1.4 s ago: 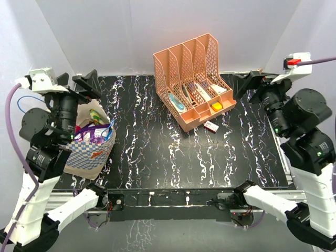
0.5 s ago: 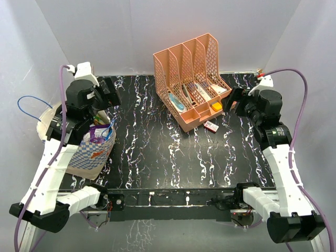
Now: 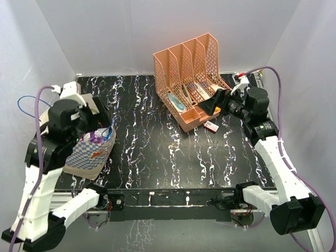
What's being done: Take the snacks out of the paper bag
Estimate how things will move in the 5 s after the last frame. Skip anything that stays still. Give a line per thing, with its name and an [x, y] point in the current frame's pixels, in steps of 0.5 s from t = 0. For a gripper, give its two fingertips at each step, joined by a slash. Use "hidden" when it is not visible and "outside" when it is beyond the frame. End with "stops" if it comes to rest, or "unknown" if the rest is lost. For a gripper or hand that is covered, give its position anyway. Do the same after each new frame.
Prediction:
blue checkered paper bag: [80, 137] [82, 136] [83, 136] [85, 135] [100, 133] [111, 130] [106, 132] [109, 135] [120, 138] stops
large pink-red snack bag: hidden hidden hidden hidden hidden hidden [93, 129] [98, 130] [107, 131] stops
purple candy packet: [93, 135] [97, 133] [101, 131] [105, 130] [118, 126] [125, 123] [114, 123] [116, 127] [131, 131] stops
robot's left gripper: [88, 118]/[111, 112] [111, 127]/[124, 127] [126, 118]/[127, 118] [140, 108]/[141, 108] [151, 103]/[152, 103] [166, 96]/[168, 96] [141, 96]/[160, 92] [130, 99]/[151, 95] [133, 97]/[153, 95] [125, 86]/[147, 84] [118, 86]/[141, 84]
robot's right gripper: [198, 103]/[212, 101] [186, 111]/[198, 109] [188, 109]/[201, 108] [190, 109]/[204, 109] [182, 105]/[195, 106] [177, 107]/[189, 107] [165, 110]/[177, 110] [148, 112]/[161, 109] [155, 111]/[168, 109] [149, 127]/[162, 127] [151, 118]/[159, 120]

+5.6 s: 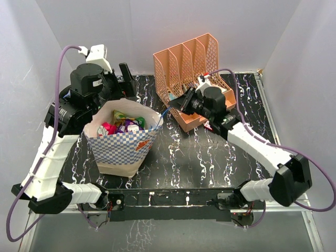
blue checkered paper bag: [122, 135] [126, 134] [128, 133] [144, 128] [146, 127] [147, 127] [145, 125] [138, 117] [133, 116] [136, 118] [139, 121]
large pink-red snack bag: [108, 131] [109, 133] [112, 133] [126, 127] [130, 125] [131, 125] [130, 122] [127, 109] [121, 108] [124, 109] [128, 112]
purple candy packet: [131, 128] [133, 127] [136, 126] [150, 122] [153, 121] [154, 121] [154, 120] [149, 117] [142, 118] [145, 121] [147, 122]
robot's left gripper: [112, 85]/[136, 82] [87, 97]/[112, 91] [62, 130]/[81, 116] [92, 114]/[109, 102] [101, 108]/[111, 100] [102, 98]/[106, 95] [101, 86]/[102, 85] [99, 69]/[100, 69] [115, 71]/[116, 71] [131, 82]/[131, 82] [137, 90]/[137, 90]
robot's right gripper: [169, 102]/[170, 102] [175, 98]/[175, 98] [179, 99]/[180, 99] [194, 96]/[195, 96] [200, 98]/[200, 98] [200, 99]/[201, 99] [194, 102]/[195, 102] [167, 110]/[168, 110] [165, 122]/[165, 122] [167, 145]/[168, 145] [180, 145]/[192, 142]

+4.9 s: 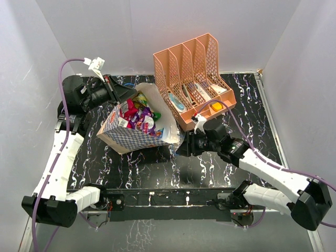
large pink-red snack bag: [128, 112] [132, 115] [132, 115] [130, 120] [131, 123] [132, 125] [131, 126] [131, 126] [130, 126] [133, 124] [132, 122]
purple candy packet: [146, 122] [149, 125] [149, 125] [145, 126] [148, 129] [150, 131] stops
robot's left gripper: [136, 90]/[136, 91] [139, 91]/[139, 91] [140, 90]/[140, 90] [143, 98]/[144, 98] [149, 105]/[149, 105] [149, 106]/[150, 106] [150, 107]/[150, 107] [149, 105]/[149, 105] [148, 106]/[148, 106] [141, 102]/[141, 102] [138, 102]/[138, 102]
robot's right gripper: [176, 151]/[181, 150] [185, 122]/[203, 116] [161, 125]/[169, 121] [132, 147]/[138, 142] [133, 152]/[140, 147] [154, 127]/[164, 125] [144, 123]/[155, 121] [135, 115]/[145, 113] [136, 114]/[138, 114] [142, 110]/[143, 110] [152, 115]/[153, 115]

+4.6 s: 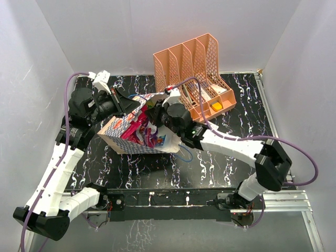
large pink-red snack bag: [133, 124] [132, 121] [131, 118] [130, 118] [130, 119] [130, 119] [134, 112] [148, 111] [197, 106] [234, 109] [250, 109]
purple candy packet: [150, 133] [149, 132] [148, 131] [148, 131] [149, 131] [149, 131] [149, 130] [148, 128] [147, 126] stops
robot's left gripper: [139, 102]/[139, 102] [138, 102]/[138, 102] [139, 102]/[140, 102] [140, 102]/[141, 102] [141, 102]/[142, 102] [137, 100]/[137, 100] [131, 98]/[132, 98] [129, 97]/[129, 97] stops
robot's right gripper: [146, 110]/[147, 110] [152, 118]/[153, 118] [141, 119]/[155, 120] [134, 114]/[146, 115] [135, 106]/[145, 110] [138, 109]/[139, 110] [141, 98]/[142, 98] [156, 95]/[157, 95] [209, 88]/[211, 88] [246, 96]/[247, 97] [267, 95]/[268, 96]

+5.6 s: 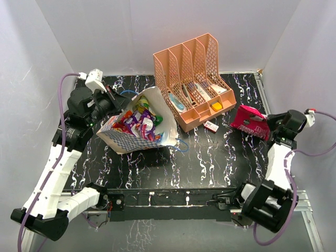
blue checkered paper bag: [140, 122] [140, 123] [140, 123] [141, 124] [141, 125] [141, 124] [144, 127] [144, 128] [143, 131] [143, 137] [143, 137]
large pink-red snack bag: [251, 123] [251, 137] [247, 141] [245, 146] [245, 149] [243, 152] stops
purple candy packet: [146, 125] [146, 125] [146, 125] [147, 126] [148, 127] [147, 127] [149, 129] [148, 130] [148, 133] [150, 138] [150, 138]
robot's left gripper: [130, 99]/[131, 99] [132, 100]/[133, 100] [135, 102]/[136, 102] [134, 103]/[135, 102] [133, 103]/[133, 103] [133, 106]/[134, 106] [132, 111]/[133, 111] [138, 109]/[138, 109] [143, 107]/[144, 107] [146, 111]/[147, 112] [147, 111]/[147, 112]
robot's right gripper: [270, 115]/[271, 116] [265, 146]/[266, 149] [252, 143]/[257, 158] [242, 126]/[252, 140] [240, 129]/[250, 142] [238, 137]/[249, 150] [196, 118]/[208, 119] [150, 140]/[156, 137] [130, 161]/[135, 157] [139, 156]/[148, 150] [142, 150]/[161, 145]

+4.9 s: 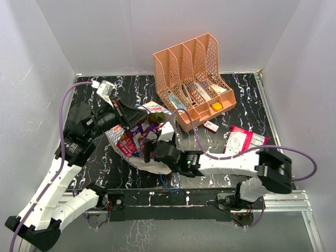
purple candy packet: [150, 138] [149, 138] [148, 138] [148, 138] [152, 133] [170, 130] [206, 113] [264, 116] [247, 137] [242, 144] [243, 143]
robot's right gripper: [143, 149]/[160, 144] [141, 144]/[160, 141] [138, 139]/[155, 136] [142, 139]/[152, 136] [143, 135]/[151, 132] [164, 134]/[172, 131] [205, 109]/[215, 109] [251, 122]/[259, 124] [242, 137]/[249, 138] [237, 137]/[252, 139] [216, 123]/[235, 125]

